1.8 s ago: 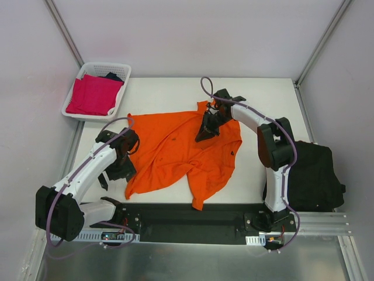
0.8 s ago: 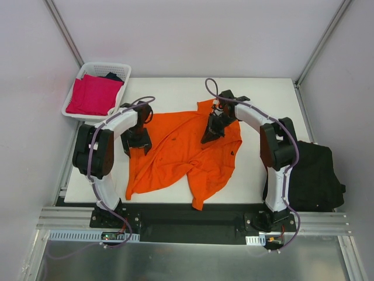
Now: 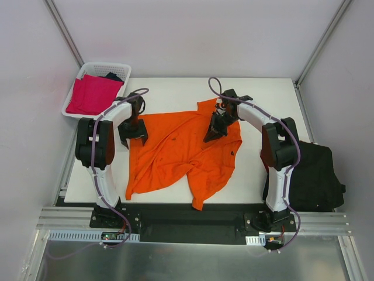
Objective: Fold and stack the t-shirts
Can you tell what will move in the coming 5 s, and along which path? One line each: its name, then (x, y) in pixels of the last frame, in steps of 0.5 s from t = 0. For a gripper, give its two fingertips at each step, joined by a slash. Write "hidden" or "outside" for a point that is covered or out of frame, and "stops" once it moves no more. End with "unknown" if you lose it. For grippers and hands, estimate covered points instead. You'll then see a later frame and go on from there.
orange t-shirt: (184, 150) (184, 150) (180, 151) (179, 151) (179, 151) (179, 151) (183, 150) (192, 150) (195, 149) stops
robot's left gripper: (128, 148)/(142, 145) (126, 152)/(140, 150) (116, 152)/(130, 152) (120, 152)/(135, 150) (129, 140)/(143, 136) (128, 145)/(143, 142) (128, 146)/(142, 143) (127, 149)/(142, 147) (130, 149)/(145, 146) (136, 148)/(150, 147) (132, 152)/(146, 151)
robot's right gripper: (204, 141)/(205, 141) (205, 141)/(206, 142) (205, 142)/(206, 142) (199, 138)/(199, 138) (200, 146)/(200, 146) (203, 147)/(203, 147) (212, 149)/(212, 149) (222, 147)/(222, 147) (215, 143)/(216, 143) (213, 137)/(214, 138) (214, 140)/(214, 140)

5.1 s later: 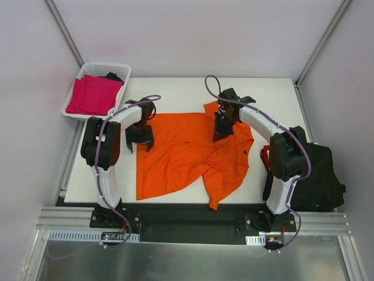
robot's left gripper: (132, 152)/(146, 151) (132, 152)/(146, 151) (125, 152)/(139, 151) (120, 152)/(135, 151) (121, 151)/(135, 150) (119, 149)/(133, 149) (104, 148)/(120, 148) (123, 136)/(139, 136) (150, 151)/(164, 151) (159, 116)/(159, 116) (149, 123)/(150, 123)
robot's right gripper: (214, 140)/(214, 141) (211, 150)/(211, 150) (210, 149)/(210, 149) (210, 149)/(210, 149) (218, 147)/(218, 147) (222, 146)/(222, 146) (223, 146)/(223, 146) (221, 142)/(222, 143) (217, 145)/(217, 145) (218, 124)/(218, 124) (217, 127)/(217, 127)

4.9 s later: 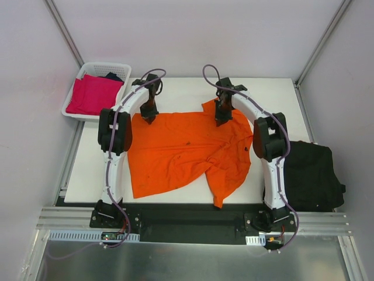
orange t-shirt: (193, 148) (193, 148) (191, 145) (189, 141) stops
robot's left gripper: (149, 123)/(150, 123) (148, 123)/(149, 123) (147, 116)/(148, 116) (141, 111)/(152, 107) (140, 111)/(155, 105) (159, 144)/(161, 143) (155, 157)/(159, 156) (141, 160)/(144, 159) (140, 152)/(143, 151) (140, 152)/(144, 151) (142, 149)/(146, 148)
robot's right gripper: (218, 125)/(218, 125) (217, 124)/(217, 124) (212, 118)/(212, 118) (212, 111)/(212, 111) (214, 115)/(215, 115) (220, 158)/(221, 158) (219, 161)/(224, 163) (218, 162)/(222, 164) (218, 162)/(220, 163) (214, 164)/(214, 164) (212, 178)/(212, 178)

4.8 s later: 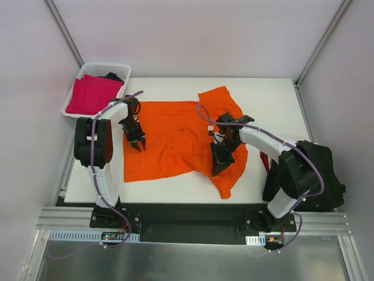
orange t-shirt: (188, 138) (188, 144) (188, 146) stops
robot's left gripper: (141, 151)/(145, 149) (143, 149)/(147, 147) (143, 149)/(147, 147) (145, 154)/(148, 153) (144, 156)/(148, 154) (144, 156)/(148, 154) (147, 164)/(150, 163) (148, 159)/(152, 158) (140, 154)/(144, 153) (140, 154)/(144, 153) (148, 143)/(152, 142)
robot's right gripper: (213, 175)/(213, 175) (211, 186)/(213, 186) (219, 189)/(219, 189) (220, 193)/(220, 193) (211, 204)/(211, 204) (212, 192)/(212, 192) (220, 173)/(220, 173) (222, 168)/(222, 168) (230, 172)/(230, 172) (245, 173)/(245, 173) (240, 162)/(240, 162)

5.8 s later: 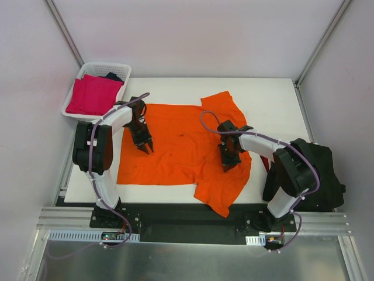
orange t-shirt: (188, 148) (192, 151) (193, 152) (193, 152) (193, 151) (193, 146) (193, 136) stops
robot's left gripper: (149, 153)/(153, 151) (149, 155)/(153, 153) (150, 150)/(154, 149) (155, 133)/(159, 132) (154, 130)/(157, 129) (155, 123)/(158, 121) (152, 118)/(155, 116) (146, 117)/(157, 112) (148, 144)/(163, 139) (128, 157)/(146, 152) (114, 168)/(135, 160)
robot's right gripper: (225, 170)/(225, 170) (232, 179)/(232, 179) (230, 159)/(230, 159) (229, 145)/(229, 145) (227, 139)/(227, 139) (223, 130)/(223, 130) (224, 118)/(224, 119) (219, 119)/(227, 124) (225, 155)/(225, 155) (236, 161)/(236, 161) (246, 172)/(246, 172)

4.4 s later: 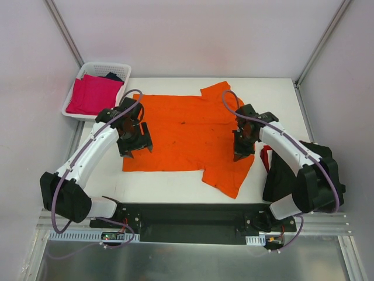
robot's left gripper: (134, 156)/(150, 151) (113, 166)/(134, 157) (119, 160)/(141, 153) (132, 175)/(152, 168) (141, 176)/(159, 167) (141, 174)/(160, 165) (142, 169)/(161, 159) (140, 173)/(159, 163) (138, 175)/(157, 167) stops
robot's right gripper: (235, 160)/(235, 160) (246, 171)/(246, 171) (240, 174)/(247, 173) (240, 192)/(252, 191) (239, 188)/(254, 189) (239, 187)/(255, 189) (235, 190)/(248, 193) (232, 199)/(244, 201) (231, 199)/(243, 201) (228, 198)/(240, 199) (229, 198)/(238, 199)

